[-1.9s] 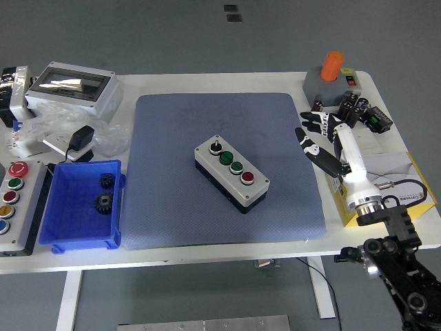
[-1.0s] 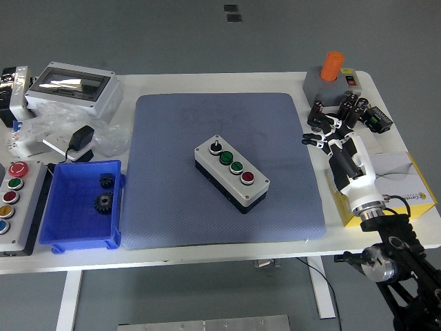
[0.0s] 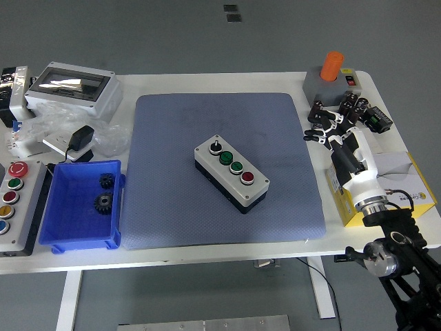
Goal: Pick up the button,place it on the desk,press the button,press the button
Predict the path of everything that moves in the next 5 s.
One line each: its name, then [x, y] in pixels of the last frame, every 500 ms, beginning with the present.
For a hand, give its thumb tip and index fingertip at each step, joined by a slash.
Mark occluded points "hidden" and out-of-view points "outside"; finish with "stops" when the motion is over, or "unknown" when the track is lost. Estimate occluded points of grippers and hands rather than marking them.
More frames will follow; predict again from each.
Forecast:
grey four-button control box: [232, 174] [232, 174] [232, 174] [232, 174] [232, 174] [232, 174] [232, 174] [232, 175] [233, 176] [233, 169] [217, 170]
white and black robot hand: [325, 122]/[317, 112] [281, 119]/[281, 111] [230, 150]/[245, 119] [211, 165]/[235, 112] [207, 173]/[228, 118] [207, 188]/[229, 139] [206, 189]/[228, 140] [207, 189]/[229, 142] [211, 188]/[230, 145] [218, 179]/[228, 142] [206, 186]/[205, 143]

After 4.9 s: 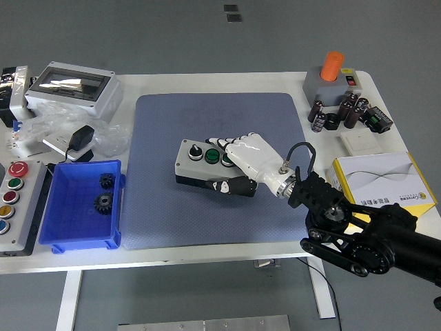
grey four-button control box: [218, 168] [216, 177] [220, 178] [223, 177] stops
white and black robot hand: [206, 183]/[206, 141] [207, 195]/[200, 153] [211, 196]/[204, 155] [217, 197]/[205, 151] [215, 192]/[203, 135] [253, 166]/[246, 103] [249, 168]/[237, 154] [245, 167]/[233, 165] [243, 169]/[230, 166] [249, 137]/[238, 127] [272, 118]/[262, 103]

